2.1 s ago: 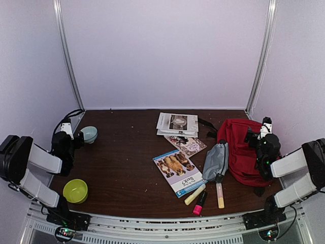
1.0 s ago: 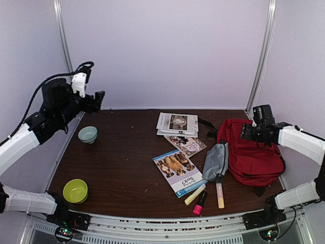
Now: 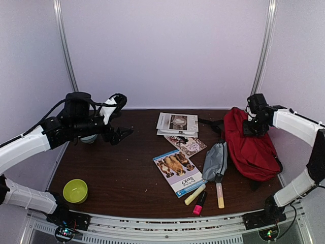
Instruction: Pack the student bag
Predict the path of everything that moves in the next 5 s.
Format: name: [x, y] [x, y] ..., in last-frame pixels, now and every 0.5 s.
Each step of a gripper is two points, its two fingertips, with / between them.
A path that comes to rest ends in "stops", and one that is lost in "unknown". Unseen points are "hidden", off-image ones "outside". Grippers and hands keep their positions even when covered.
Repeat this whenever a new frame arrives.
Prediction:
red backpack: [250, 144] [232, 111] [190, 134] [166, 162] [166, 164] [166, 164] [164, 161] [170, 144] [156, 149] [155, 157] [149, 149]
white book with coffee photo: [178, 125] [178, 125] hidden [178, 125] [178, 125] [178, 125] [178, 125] hidden hidden [164, 123] hidden
left gripper: [125, 127]/[134, 131] [124, 126]/[133, 129] [114, 116]/[123, 118] [111, 112]/[118, 114] [113, 115]/[120, 118] [114, 117]/[121, 120] [114, 118]/[122, 121] [112, 114]/[118, 115] [122, 92]/[129, 121] [138, 117]/[139, 135] [133, 117]/[133, 120]
right gripper: [244, 132]/[246, 130] [228, 95]/[230, 92] [190, 118]/[192, 117] [184, 140]/[183, 135] [195, 144]/[193, 136] [194, 157]/[193, 151] [193, 144]/[194, 142] [186, 119]/[187, 117] [174, 122]/[175, 120] [170, 122]/[171, 120] [173, 107]/[173, 104]

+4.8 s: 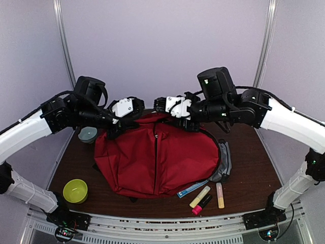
red backpack: [156, 157] [142, 141] [141, 139] [141, 139] [139, 140] [151, 135] [156, 138] [154, 141] [152, 142] [144, 142] [145, 138]
book with dogs on cover: [181, 173] [181, 173] [181, 173] [181, 173] [181, 173] [181, 173] [184, 172] [186, 171] [186, 171] [186, 171] [191, 170]
left gripper: [138, 123]/[139, 125] [126, 111]/[127, 113] [125, 111]/[126, 113] [125, 111]/[126, 113] [122, 113]/[122, 115] [116, 119]/[121, 128] [117, 102]/[126, 120] [126, 93]/[130, 105] [127, 98]/[127, 101] [111, 101]/[111, 103] [106, 108]/[106, 111]
right gripper: [168, 121]/[169, 119] [178, 89]/[178, 85] [157, 121]/[157, 116] [153, 122]/[153, 119] [163, 118]/[163, 116] [178, 92]/[178, 90] [163, 91]/[163, 88] [148, 97]/[148, 95] [150, 98]/[151, 95] [176, 98]/[176, 95] [176, 87]/[176, 84]

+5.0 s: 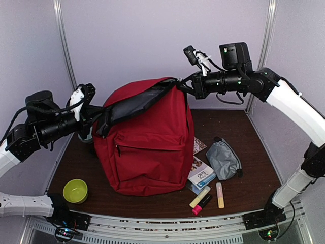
red backpack: [145, 138] [146, 139] [146, 140] [145, 136] [145, 136] [137, 127] [132, 122] [136, 130] stops
left gripper: [105, 108]/[105, 111] [119, 103]/[118, 108] [132, 92]/[131, 95] [125, 89]/[125, 92] [120, 90]/[120, 93] [109, 82]/[109, 85] [103, 80]/[103, 82] [112, 93]/[112, 96] stops
right gripper: [177, 86]/[177, 84] [161, 91]/[161, 88] [152, 93]/[152, 90] [168, 97]/[169, 94] [171, 99]/[172, 96] [160, 88]/[160, 85] [152, 89]/[152, 85] [160, 114]/[160, 109] [159, 111]/[160, 108] [160, 111]/[161, 109] [168, 112]/[171, 107]

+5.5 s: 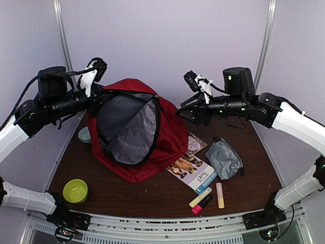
red backpack: [136, 130] [136, 130] [136, 130] [136, 130] [126, 130] [125, 128] [154, 120] [152, 140] [143, 156] [141, 158] [145, 158]
left gripper: [112, 93]/[112, 95] [113, 91]/[113, 93] [114, 90]/[114, 93] [114, 90]/[114, 93] [103, 86]/[103, 89] [95, 83]/[95, 85] [105, 110]/[105, 112] [107, 142]/[108, 144] [103, 160]/[104, 163] [101, 162]/[102, 165] [100, 147]/[103, 157]
right gripper: [176, 113]/[181, 105] [167, 114]/[171, 105] [160, 112]/[163, 103] [159, 105]/[160, 101] [168, 121]/[169, 119] [172, 114]/[172, 111] [170, 71]/[170, 68] [153, 90]/[153, 87] [144, 129]/[142, 126] [146, 151]/[146, 148] [150, 150]/[151, 147]

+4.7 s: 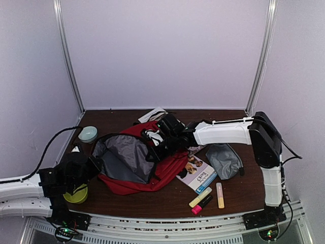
red backpack: [141, 158] [148, 158] [155, 159] [155, 159] [145, 147] [132, 139] [138, 161] [138, 165] stops
left gripper: [101, 163]/[102, 165] [99, 133]/[105, 149] [102, 111]/[110, 137] [135, 132]/[128, 146] [119, 109]/[119, 111] [107, 97]/[107, 99] [113, 126]/[113, 129] [113, 130]/[113, 133] [112, 134]/[112, 136] [112, 135]/[112, 137] [117, 133]/[117, 136]
right gripper: [147, 159]/[148, 157] [154, 141]/[155, 139] [160, 126]/[161, 124] [162, 130]/[163, 128] [157, 109]/[158, 106] [151, 83]/[151, 81] [170, 117]/[170, 113] [191, 137]/[191, 131] [183, 123]/[182, 119] [180, 122]/[177, 116] [178, 124]/[174, 118]

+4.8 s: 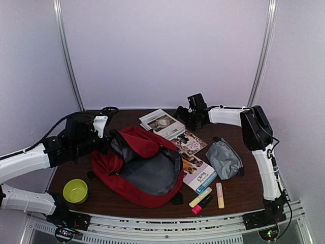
white book with coffee photo: [162, 125] [161, 126] [171, 129] [181, 132] [185, 132] [184, 133] [182, 133] [183, 132] [188, 125] [182, 141] [174, 171]
left gripper: [114, 135]/[114, 138] [122, 130]/[122, 132] [121, 130]/[121, 132] [120, 130]/[120, 132] [118, 131]/[118, 134] [118, 132]/[118, 135] [118, 132]/[118, 135] [117, 132]/[117, 135] [117, 132]/[117, 134] [117, 128]/[117, 131] [119, 124]/[119, 126]
right gripper: [178, 122]/[174, 115] [178, 129]/[174, 124] [186, 135]/[183, 131] [193, 141]/[192, 138] [193, 136]/[191, 134] [194, 135]/[191, 133] [195, 135]/[193, 132] [197, 131]/[196, 129] [203, 123]/[202, 121] [200, 133]/[199, 131] [191, 157]/[190, 155]

